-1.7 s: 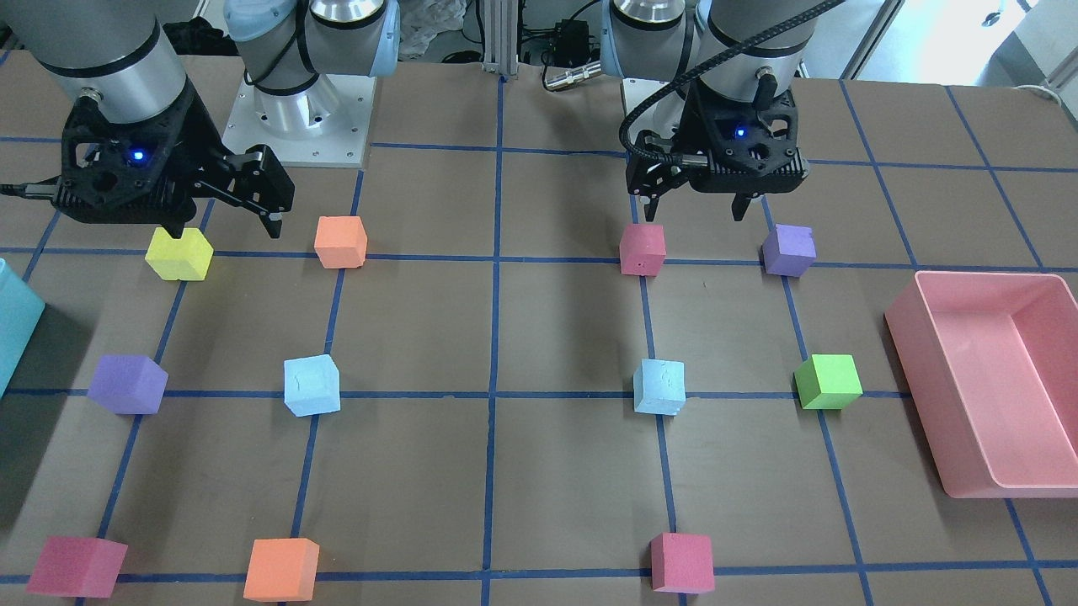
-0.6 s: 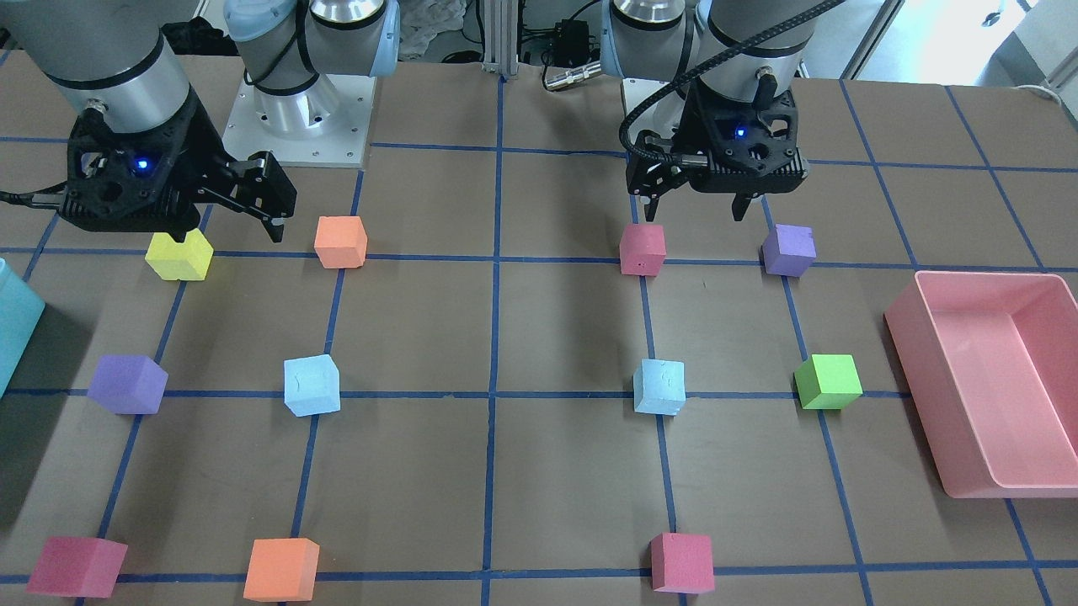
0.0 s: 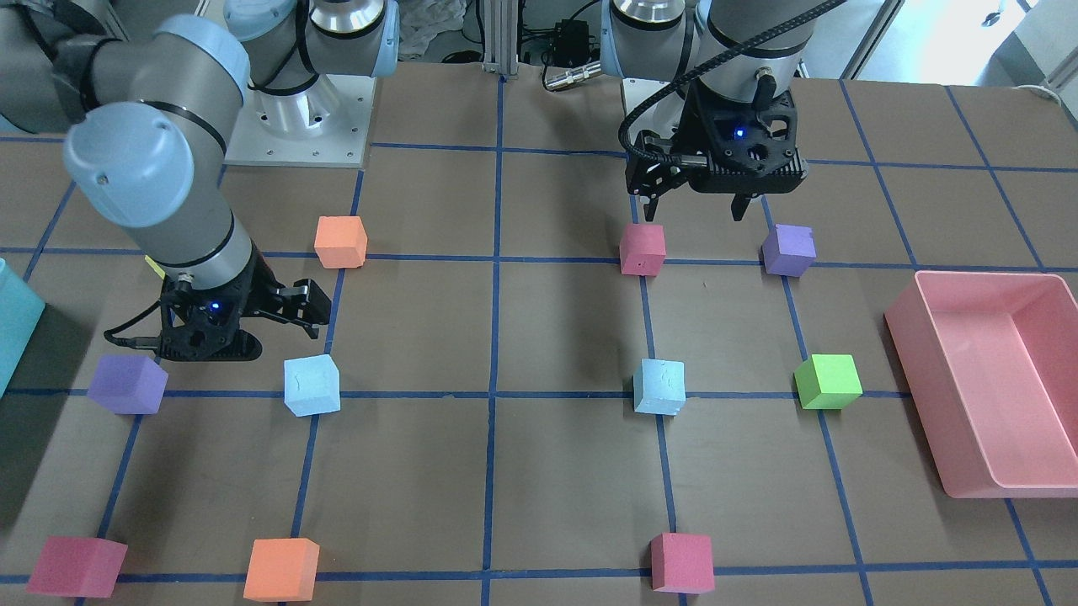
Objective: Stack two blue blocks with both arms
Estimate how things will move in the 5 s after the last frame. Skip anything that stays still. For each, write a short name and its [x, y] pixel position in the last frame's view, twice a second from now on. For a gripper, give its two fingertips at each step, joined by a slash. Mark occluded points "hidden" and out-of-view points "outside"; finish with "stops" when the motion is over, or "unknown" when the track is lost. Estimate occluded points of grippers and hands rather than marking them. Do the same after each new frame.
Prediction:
light blue block: [312, 384] [312, 384] [311, 386] [311, 389] [314, 396] [369, 443] [425, 490] [455, 509] [466, 505] [476, 501] [478, 500]
robot's left gripper: [729, 216]/[650, 217] [730, 216]/[650, 217] [730, 216]/[651, 217] [730, 216]/[651, 218] [730, 216]/[651, 217] [730, 216]/[651, 218] [730, 216]/[651, 217] [730, 216]/[651, 217] [731, 216]/[651, 218] [731, 217]/[652, 218] [727, 249]/[650, 250]
robot's right gripper: [312, 327]/[238, 328] [333, 370]/[267, 372] [341, 374]/[277, 377] [342, 372]/[284, 377] [327, 381]/[290, 385] [354, 415]/[312, 417] [434, 475]/[395, 475] [492, 498]/[455, 496] [497, 497]/[462, 494] [504, 487]/[450, 484] [501, 483]/[431, 477]

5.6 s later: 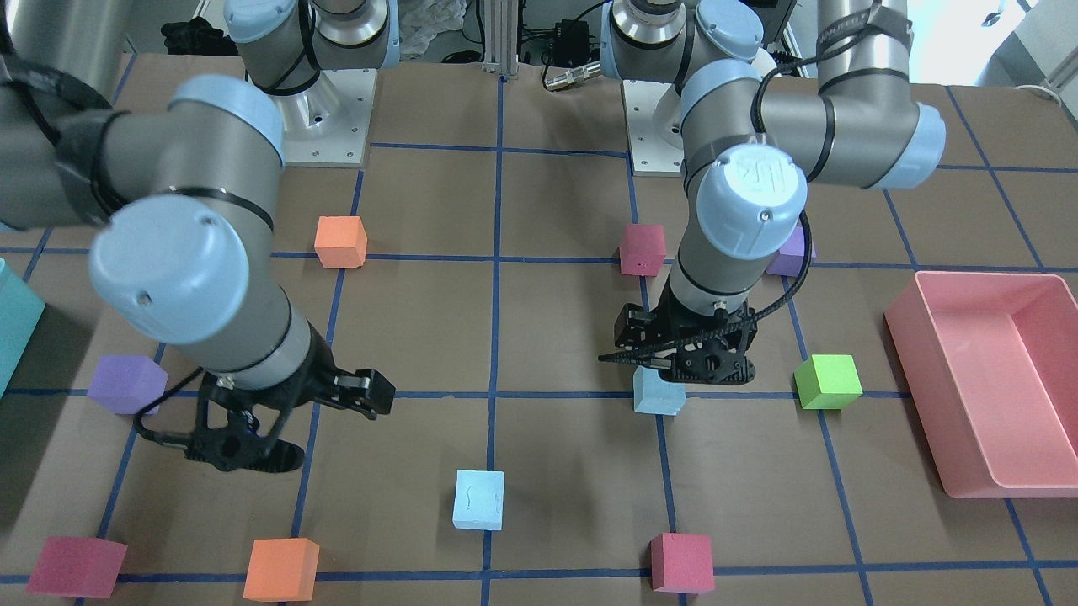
light blue block: [659, 385] [660, 389] [661, 393] [662, 401] [597, 443] [527, 486] hidden hidden hidden hidden hidden
robot's left gripper: [705, 356]/[637, 354] [699, 382]/[637, 380] [685, 383]/[633, 381] [679, 397]/[642, 396] [644, 444]/[602, 441] [559, 494]/[519, 488] [526, 499]/[486, 491] [509, 494]/[469, 488] [508, 488]/[468, 483] [501, 489]/[461, 488] [491, 490]/[451, 491]
robot's right gripper: [374, 409]/[295, 397] [320, 275]/[239, 265] [319, 249]/[238, 239] [319, 235]/[237, 227] [315, 230]/[232, 225] [309, 231]/[224, 226] [299, 231]/[214, 226] stops

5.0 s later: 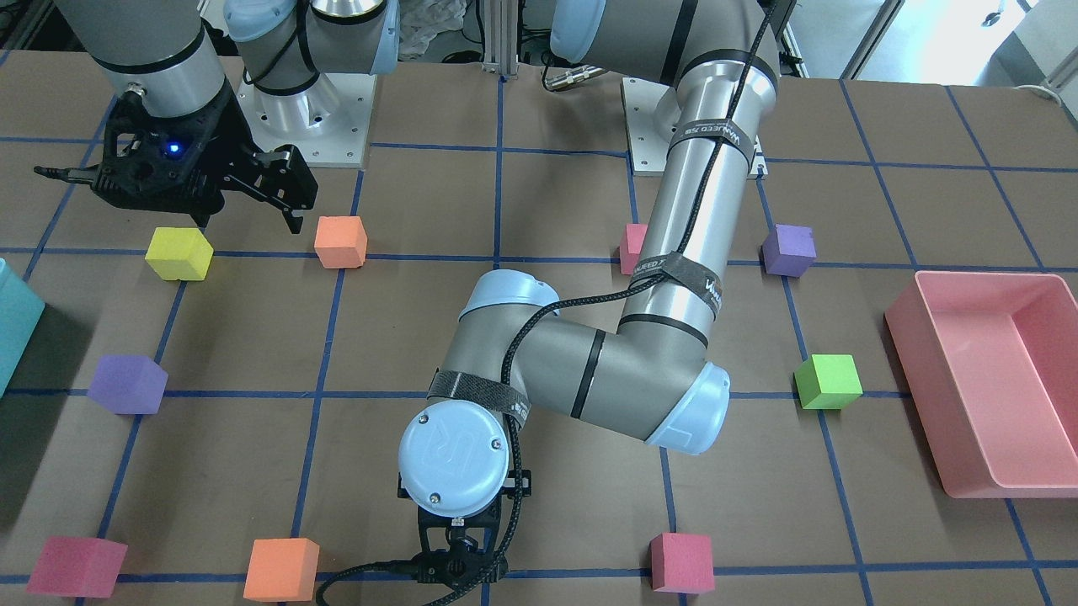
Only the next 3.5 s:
robot's left gripper: [491, 489]/[451, 490] [503, 482]/[447, 483] [511, 470]/[439, 471] [526, 399]/[445, 396] [563, 290]/[476, 280] [617, 213]/[536, 207] [662, 207]/[585, 203] [718, 213]/[638, 207]

